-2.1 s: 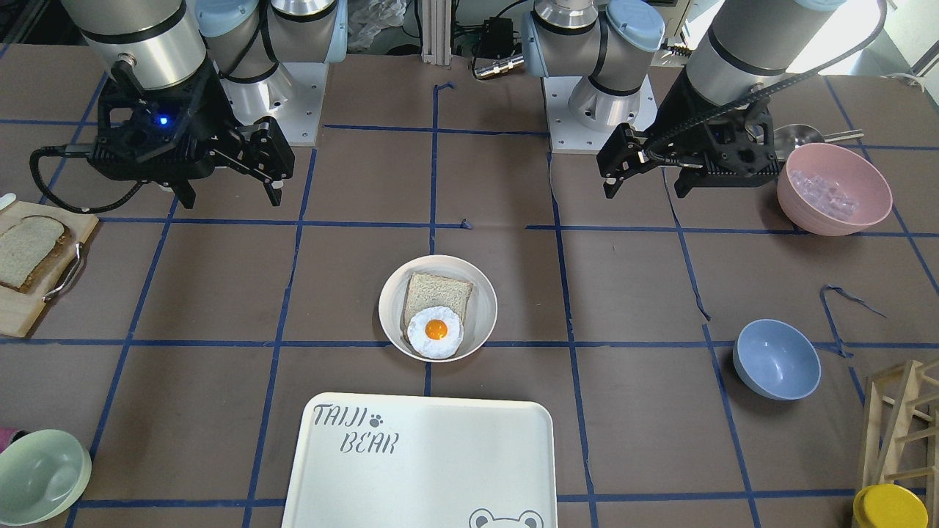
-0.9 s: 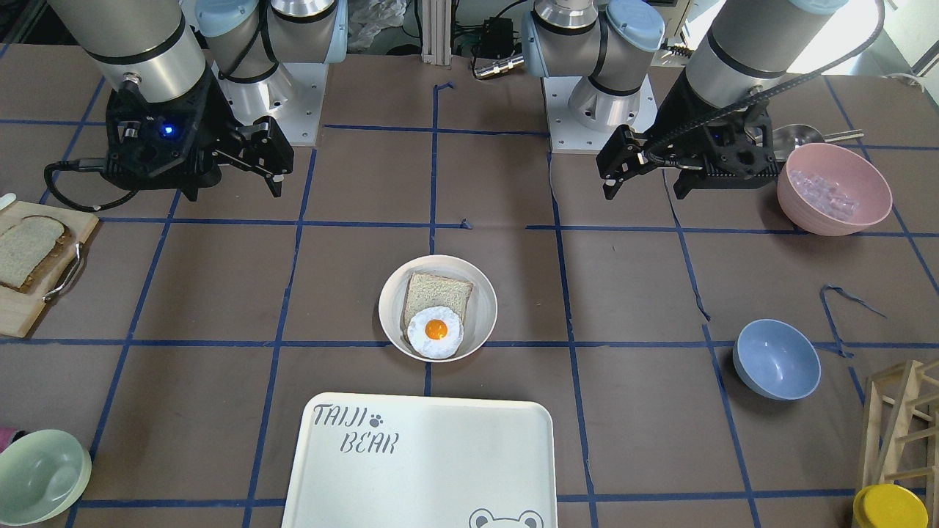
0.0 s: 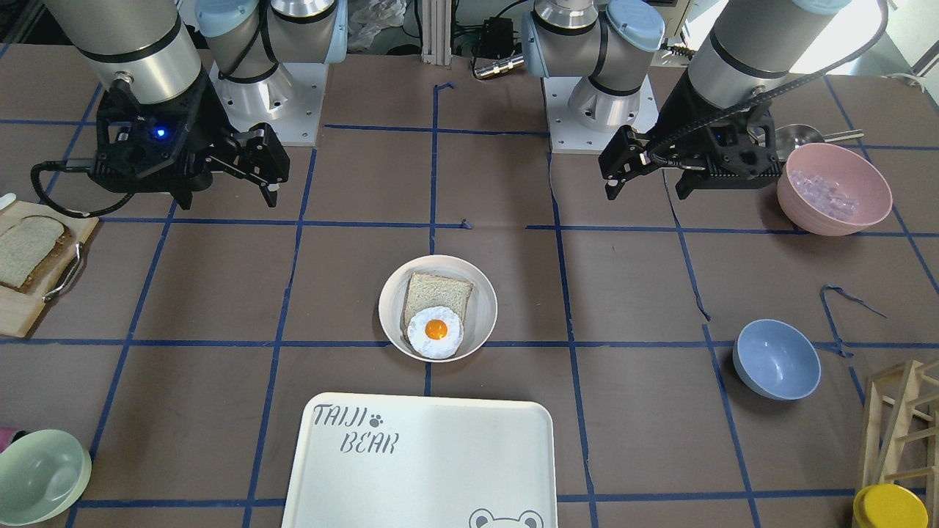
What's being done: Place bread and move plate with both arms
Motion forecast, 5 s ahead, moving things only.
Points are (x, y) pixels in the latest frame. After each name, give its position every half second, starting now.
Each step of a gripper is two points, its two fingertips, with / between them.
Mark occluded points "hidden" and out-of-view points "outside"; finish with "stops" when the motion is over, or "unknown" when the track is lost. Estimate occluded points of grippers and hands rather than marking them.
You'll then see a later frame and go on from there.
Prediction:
robot's left gripper: (675, 194)/(611, 195) (676, 194)/(612, 195) (676, 194)/(612, 195) (674, 197)/(611, 197) (672, 204)/(609, 205) (673, 204)/(610, 205) (672, 202)/(610, 203) (678, 202)/(615, 203) (685, 203)/(620, 204) stops
robot's right gripper: (271, 199)/(193, 202) (259, 210)/(182, 211) (232, 223)/(153, 222) (245, 215)/(165, 215) (259, 214)/(178, 215) (152, 241)/(74, 228) (75, 266)/(15, 245) (49, 268)/(7, 251) (51, 275)/(11, 260) (52, 266)/(19, 253) (47, 262)/(31, 256)

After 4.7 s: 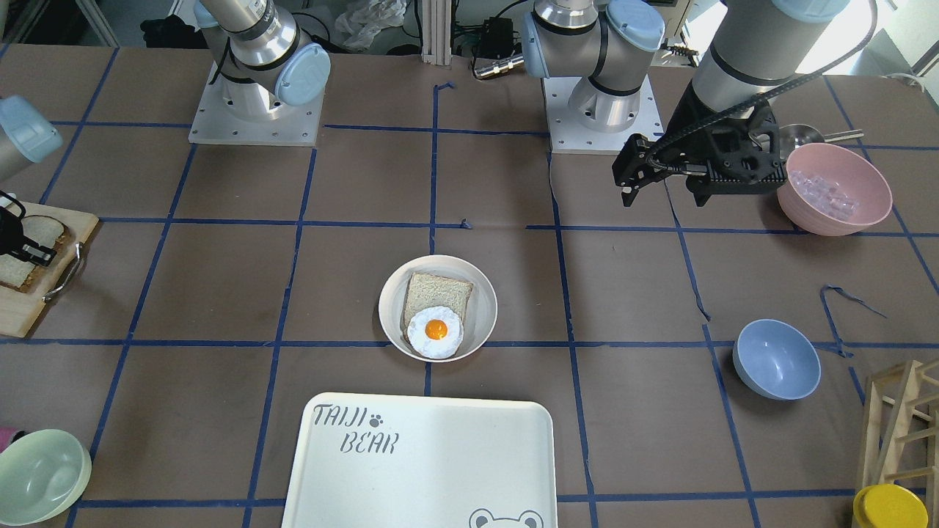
brown-crusted bread slice: (28, 251) (28, 251) (16, 252) (25, 256) (147, 271) (270, 286) (390, 301) (412, 306) (420, 311) (427, 314) (428, 309)
robot's left gripper: (693, 202)/(628, 202) (690, 203)/(625, 203) (690, 204)/(625, 204) (692, 202)/(627, 202) (691, 201)/(626, 201) (690, 200)/(625, 200) (689, 200)/(624, 200) (690, 200)/(625, 200) (688, 202)/(623, 202) (688, 204)/(624, 204) (683, 228)/(621, 229)
robot's right gripper: (48, 264)/(25, 254) (45, 261)/(35, 257) (40, 259)/(37, 258) (27, 256)/(25, 255) (112, 263)/(109, 262) (325, 278)/(323, 277) (419, 281)/(417, 280) (444, 287)/(442, 286) (452, 299)/(449, 298) (472, 313)/(441, 307) (427, 313)/(365, 309)

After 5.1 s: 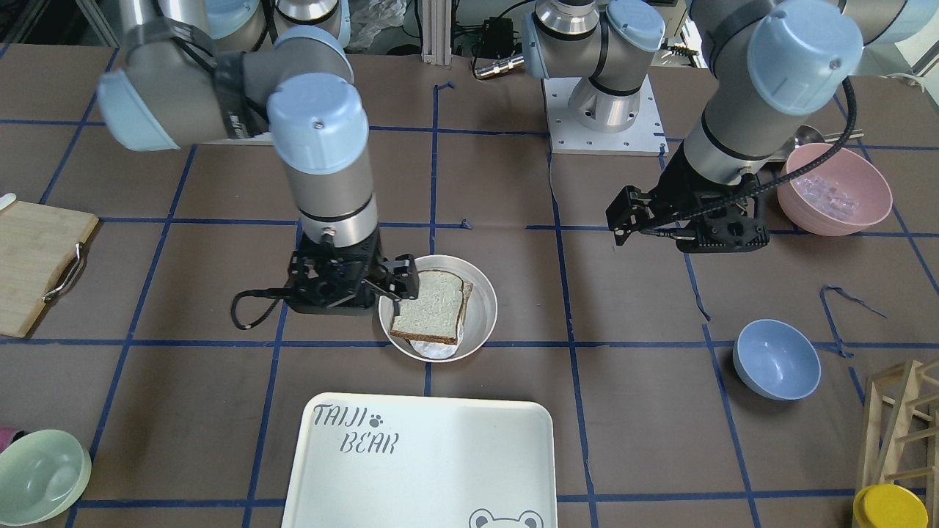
brown-crusted bread slice: (428, 308) (428, 308) (428, 308) (428, 308) (428, 308) (426, 308) (425, 314) (424, 325) (422, 352) (415, 412) (409, 468)
round white plate: (437, 308) (437, 308) (437, 308) (437, 308) (437, 308) (436, 309) (437, 315) (439, 325) (438, 351) (433, 409) (428, 462)
pale bread slice: (437, 302) (437, 302) (437, 302) (437, 302) (437, 302) (435, 303) (435, 309) (436, 318) (435, 344) (430, 402) (425, 457)
fried egg: (434, 331) (434, 331) (434, 331) (434, 331) (434, 331) (433, 333) (435, 342) (438, 354) (438, 383) (433, 444) (428, 500)
robot's left gripper: (681, 239)/(619, 240) (625, 298)/(567, 297) (561, 316)/(518, 313) (528, 320)/(496, 317) (512, 316)/(484, 313) (497, 316)/(484, 314) (490, 316)/(487, 316) (494, 322)/(491, 321) (510, 341)/(507, 341) (505, 405)/(502, 405) (495, 460)/(493, 460)
robot's right gripper: (397, 308)/(333, 306) (283, 245)/(210, 247) (271, 199)/(193, 204) (259, 198)/(179, 204) (250, 196)/(168, 202) (253, 198)/(170, 202) (250, 194)/(167, 191) (248, 181)/(164, 176) stops

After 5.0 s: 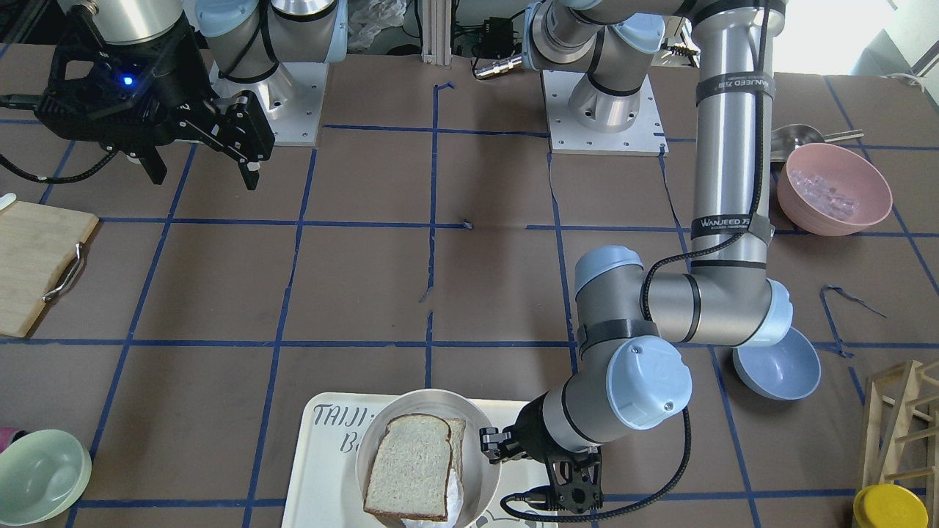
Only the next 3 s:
brown-crusted bread slice: (409, 468) (408, 474) (407, 480) stops
robot's left gripper: (496, 457)/(493, 457) (489, 476)/(485, 476) (526, 463)/(476, 466) (590, 406)/(530, 409) (642, 270)/(575, 272) (647, 203)/(582, 205) (664, 187)/(600, 191)

